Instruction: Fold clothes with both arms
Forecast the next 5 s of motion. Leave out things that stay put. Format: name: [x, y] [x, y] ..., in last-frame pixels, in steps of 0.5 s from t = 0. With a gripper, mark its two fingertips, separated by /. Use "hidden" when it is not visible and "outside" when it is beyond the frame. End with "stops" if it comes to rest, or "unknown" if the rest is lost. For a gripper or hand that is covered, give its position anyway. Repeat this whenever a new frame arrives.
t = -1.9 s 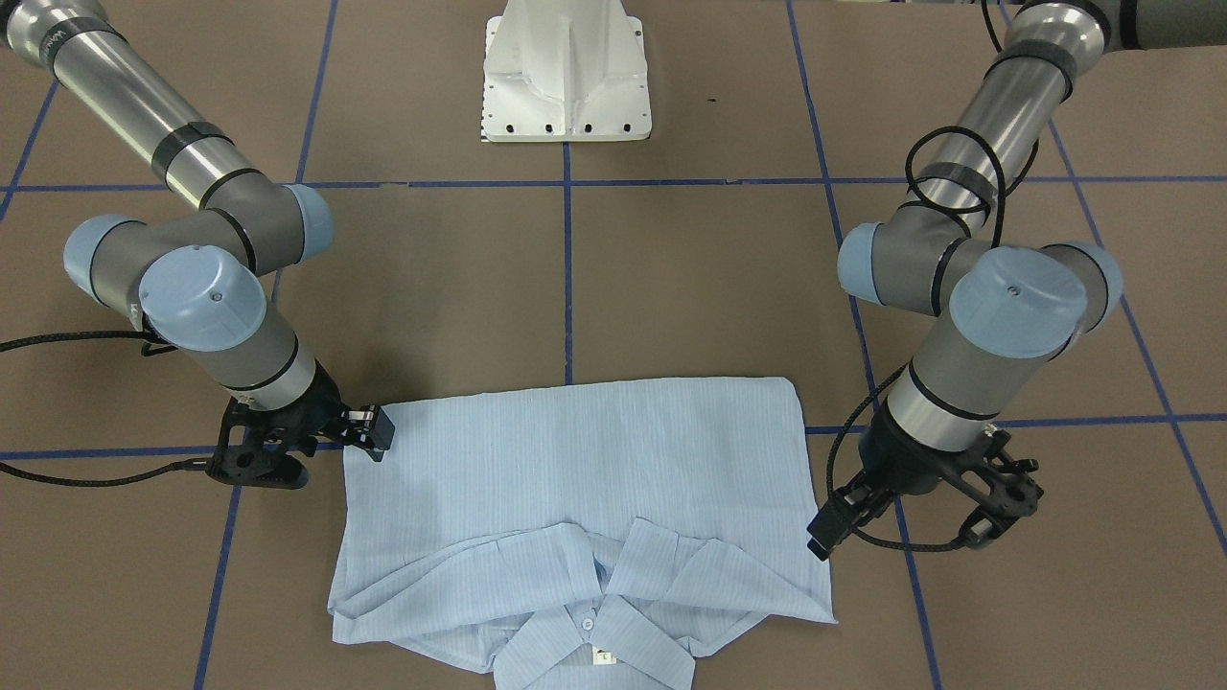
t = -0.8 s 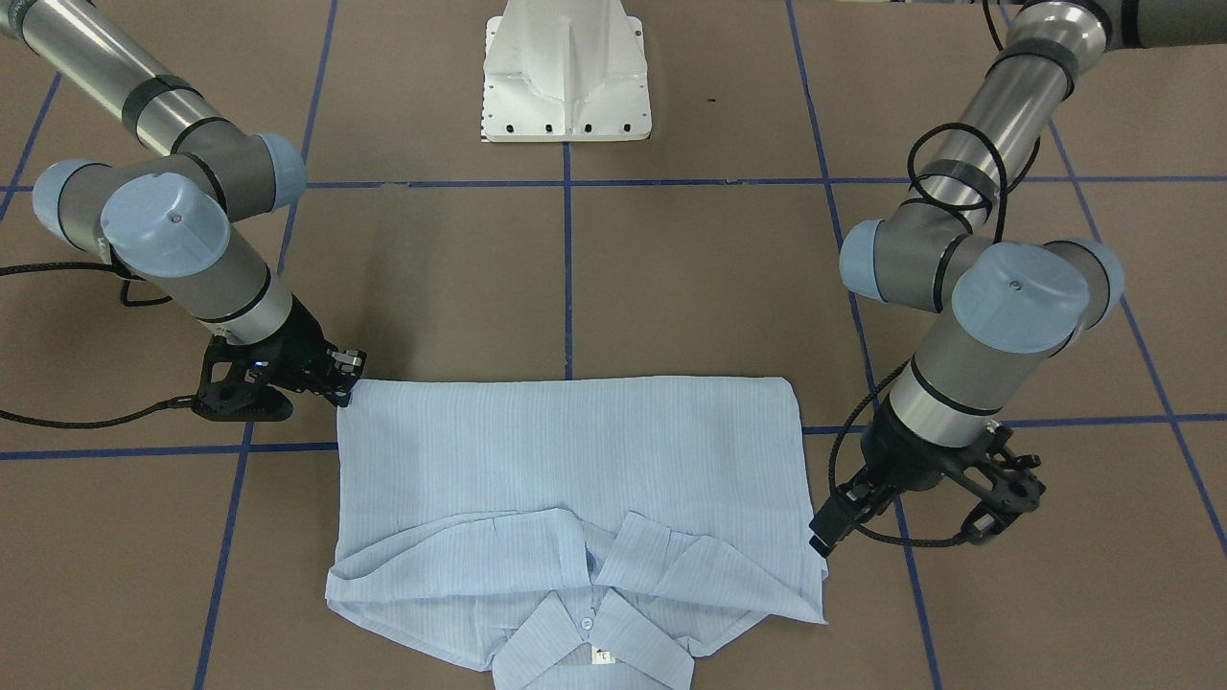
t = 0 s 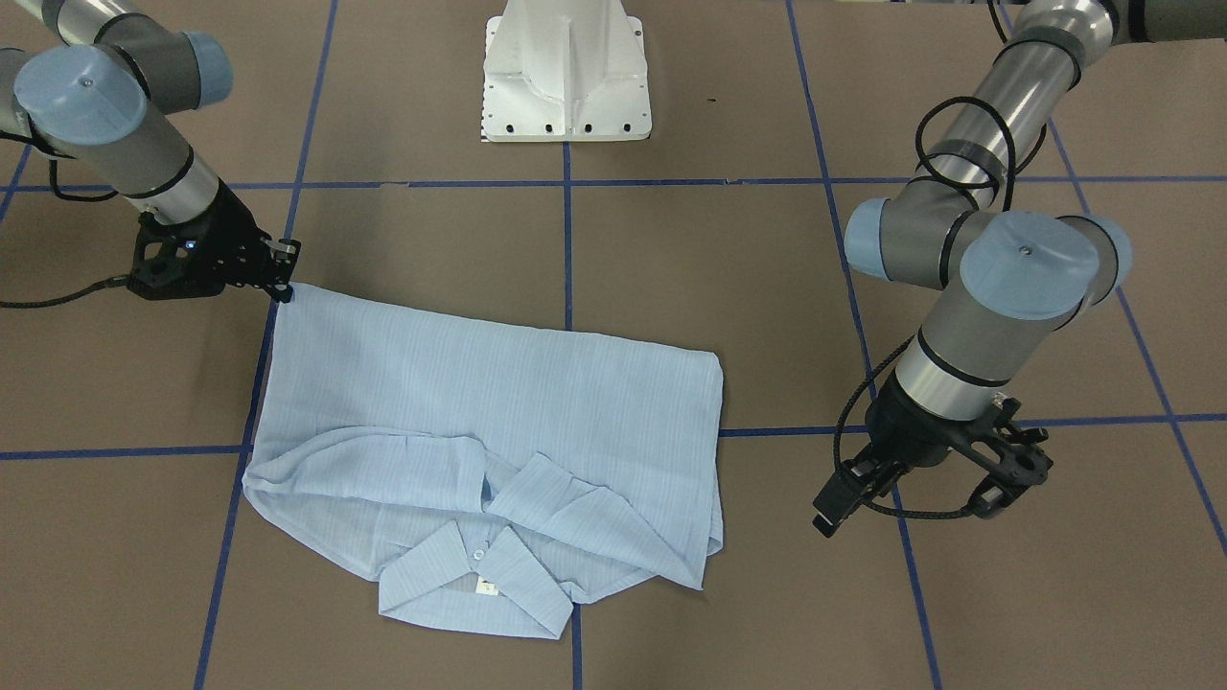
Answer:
light blue shirt: [489, 454] [441, 369] [419, 324] [413, 306] [408, 289] [408, 289] [408, 289] [408, 289] [417, 296] [458, 326] [499, 356]
robot's left gripper: [873, 494]/[823, 529] [872, 485]/[823, 520] [873, 475]/[824, 509] [837, 456]/[785, 484] [715, 348]/[656, 363] [642, 298]/[590, 315] [637, 311]/[593, 327] [630, 310]/[594, 322] [619, 316]/[612, 318] [651, 356]/[650, 356] [688, 459]/[687, 459]
robot's right gripper: [290, 300]/[289, 300] [311, 175]/[310, 175] [341, 77]/[340, 77] [379, 73]/[362, 81] [401, 144]/[344, 165] [386, 182]/[322, 201] [391, 193]/[326, 212] [391, 195]/[326, 214] [389, 197]/[324, 215] [384, 204]/[319, 221] [381, 207]/[315, 224]

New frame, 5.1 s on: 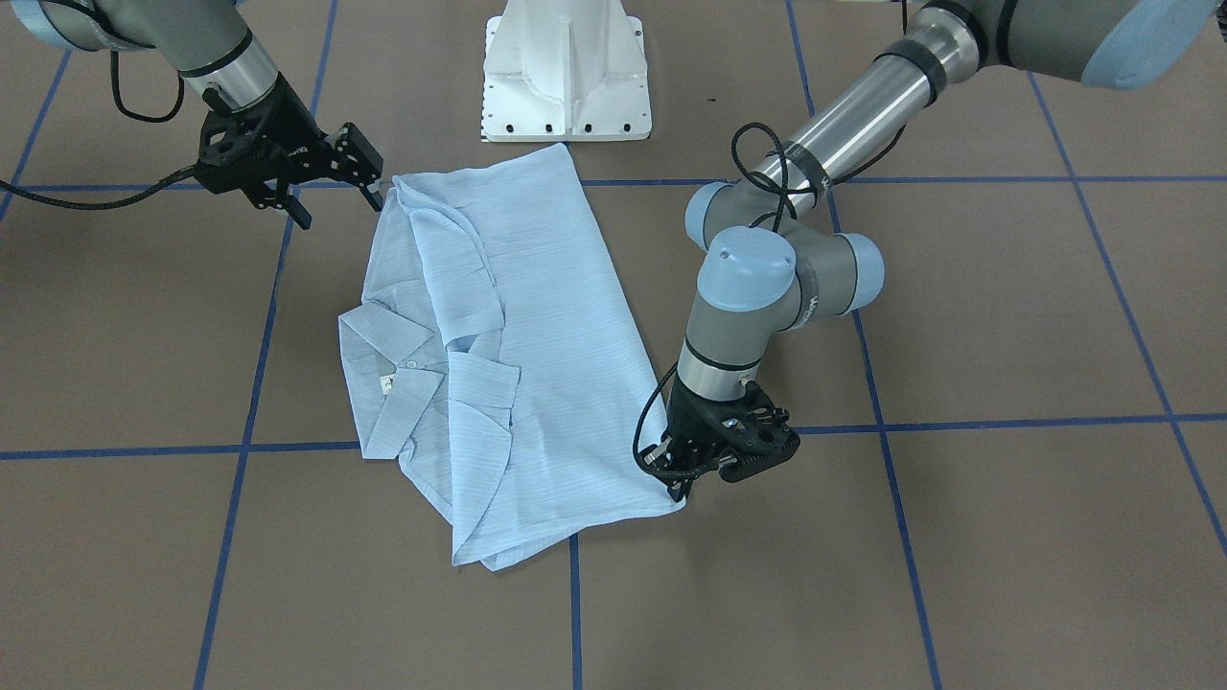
light blue shirt: [510, 364] [518, 382] [525, 399] stops
robot's left gripper: [679, 492]/[678, 492] [662, 557]/[662, 557] [671, 567]/[663, 569] [718, 550]/[663, 562] [784, 459]/[717, 469] [804, 425]/[737, 436] [806, 423]/[739, 434] [799, 420]/[733, 431] [790, 417]/[725, 427] [780, 413]/[716, 422] [770, 410]/[706, 419]
robot's right gripper: [379, 209]/[313, 226] [373, 218]/[306, 233] [372, 224]/[306, 239] [384, 236]/[316, 250] [435, 219]/[371, 237] [512, 206]/[452, 228] [522, 220]/[463, 242] [513, 227]/[455, 248] [504, 231]/[446, 250] [487, 239]/[428, 256] [442, 240]/[382, 255]

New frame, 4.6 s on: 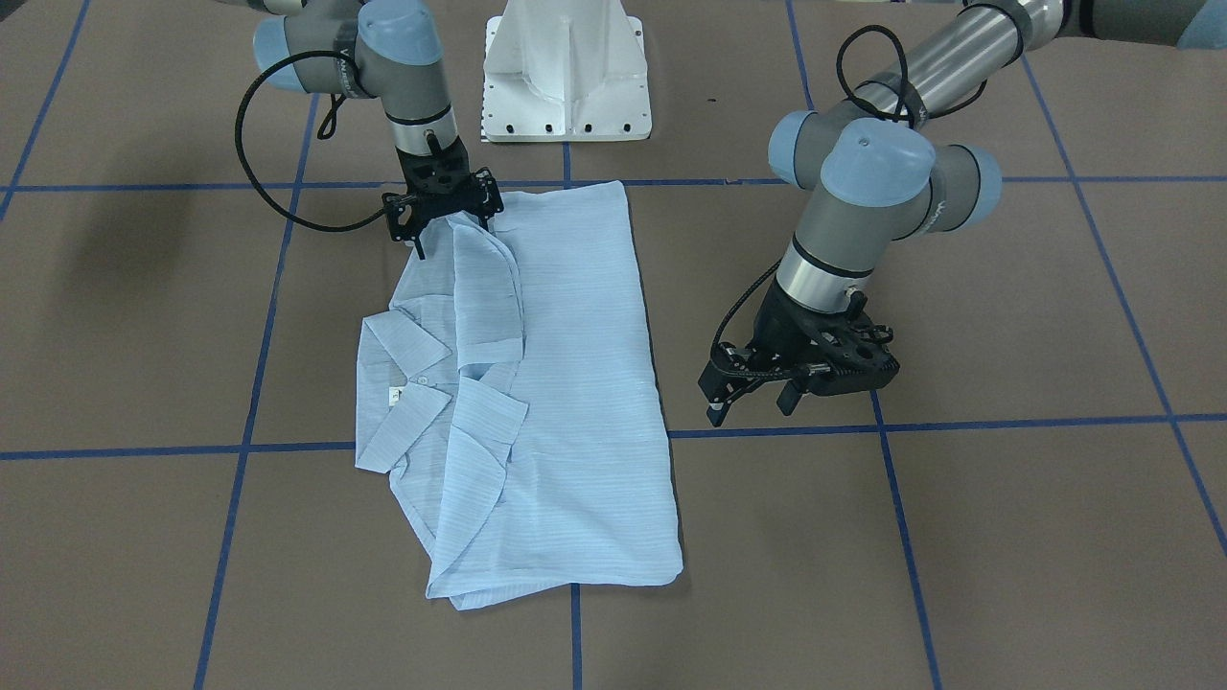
robot's left gripper: [779, 413]/[715, 422] [768, 409]/[704, 418] [760, 407]/[696, 415] [760, 407]/[695, 415] [761, 413]/[698, 420] [758, 414]/[695, 420] [752, 413]/[688, 418] [739, 404]/[676, 409] [735, 401]/[673, 405] [728, 385]/[665, 387] [700, 272]/[639, 271]
robot's right gripper: [483, 240]/[424, 257] [426, 237]/[365, 252] [371, 219]/[305, 231] [440, 246]/[374, 262] [463, 282]/[399, 298] [462, 282]/[400, 298] [439, 296]/[375, 311] [332, 317]/[259, 333] [327, 316]/[248, 336] [376, 309]/[299, 333] [399, 268]/[327, 288]

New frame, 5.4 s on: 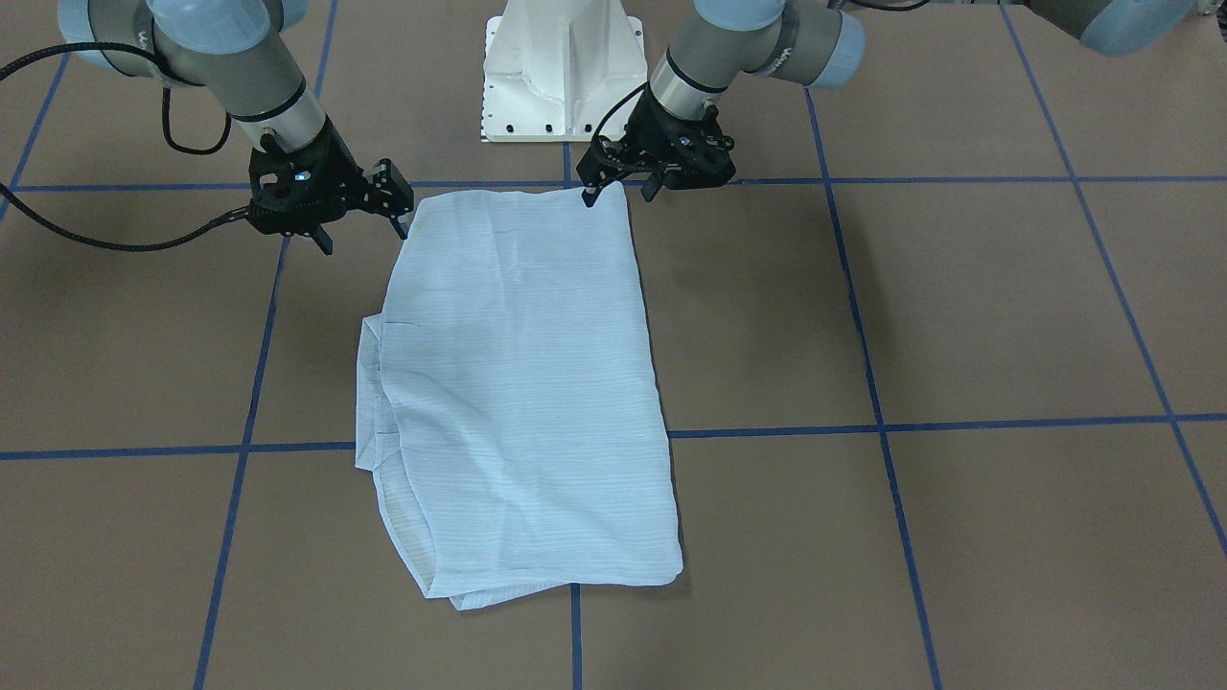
robot's left gripper: [641, 200]/[587, 204] [627, 173]/[579, 178] [626, 179]/[587, 184] [623, 183]/[591, 188] [619, 185]/[592, 189] [623, 191]/[596, 196] [624, 193]/[598, 198] [621, 194]/[599, 198] [610, 194]/[606, 194] stops
robot's right gripper: [403, 237]/[334, 251] [409, 221]/[342, 234] [411, 220]/[343, 232] [410, 222]/[343, 234] [408, 224]/[341, 236] [407, 225]/[340, 236] [404, 228]/[337, 238] [402, 228]/[335, 239] [402, 228]/[335, 238] [427, 216]/[362, 222] [468, 203]/[412, 191]

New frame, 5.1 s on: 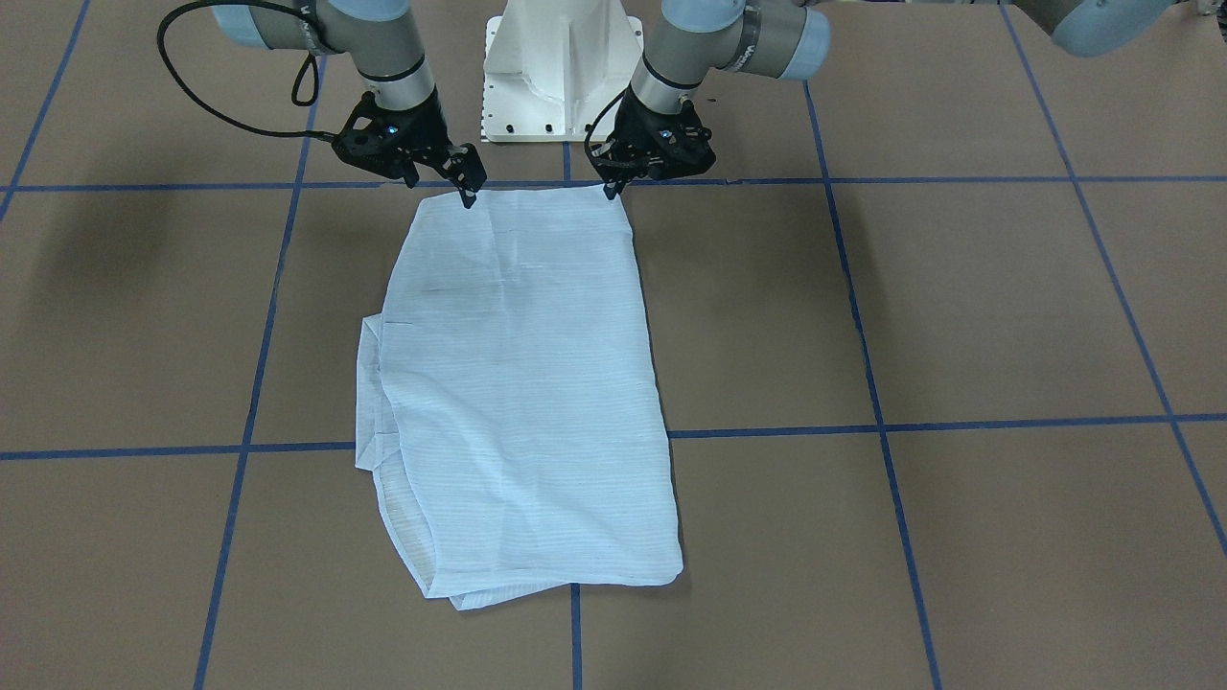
light blue shirt: [523, 397] [523, 397] [523, 397] [523, 397] [523, 397] [523, 397] [523, 397] [523, 397] [523, 396] [524, 386] [527, 337]
robot's left gripper: [609, 197]/[608, 197] [610, 199]/[609, 199] [610, 199]/[609, 199] [610, 199]/[609, 199] [610, 199]/[609, 199] [610, 199]/[609, 199] [610, 200]/[610, 200] [611, 202]/[611, 202] [611, 201]/[610, 201] [607, 190]/[607, 190] [615, 145]/[614, 145]
robot's right gripper: [470, 205]/[417, 186] [485, 208]/[437, 180] [481, 217]/[435, 187] [479, 214]/[433, 184] [479, 211]/[433, 182] [472, 210]/[441, 190] [469, 208]/[448, 194] [461, 204]/[460, 204] [467, 204]/[467, 204] [476, 188]/[476, 188] [481, 153]/[481, 153]

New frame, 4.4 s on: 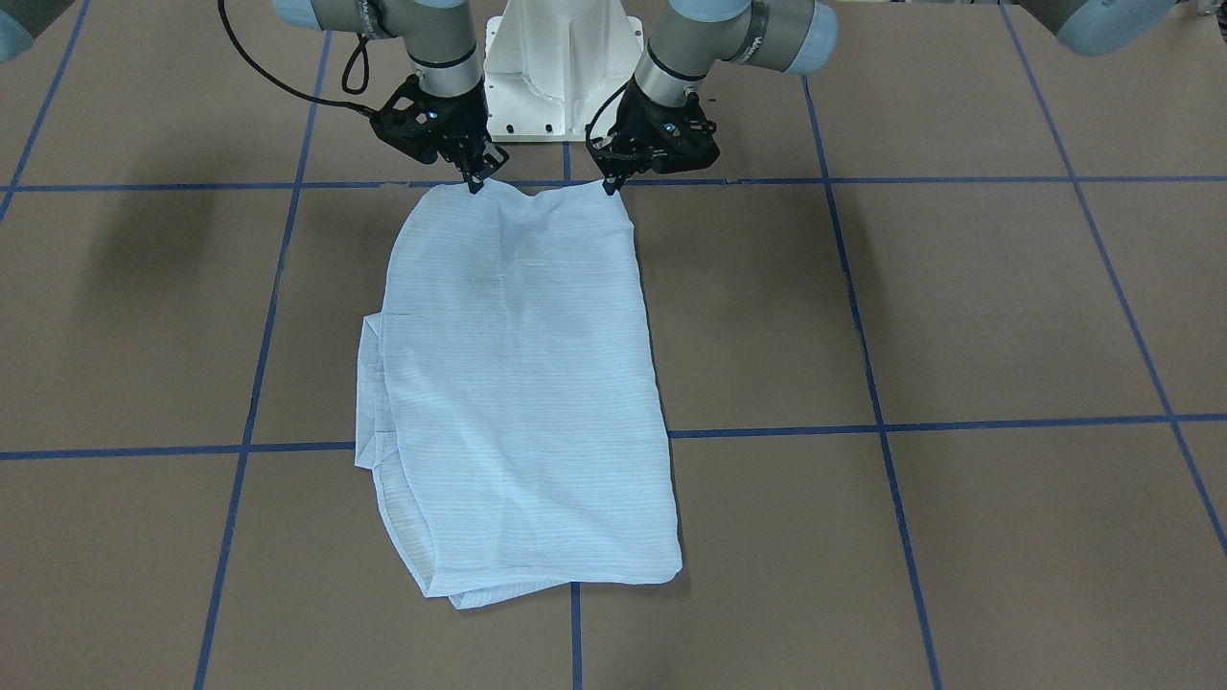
light blue shirt: [523, 391] [526, 343] [529, 297] [528, 301] [528, 305] [526, 322] [525, 340] stops
robot's left gripper: [608, 192]/[607, 193] [613, 151]/[612, 151] [628, 98]/[627, 98] [636, 79]/[636, 79] [626, 136]/[625, 136] [620, 221]/[620, 221] [624, 312]/[623, 312] [630, 349]/[629, 349] [617, 370]/[616, 371] [651, 389]/[623, 404] [723, 395]/[674, 428]
robot's right gripper: [476, 190]/[475, 190] [479, 158]/[479, 158] [497, 89]/[497, 89] [496, 79]/[496, 79] [481, 156]/[481, 155] [473, 225]/[473, 225] [469, 308]/[469, 308] [475, 361]/[475, 361] [470, 376]/[469, 376] [470, 392]/[463, 389] [481, 414]/[429, 390]

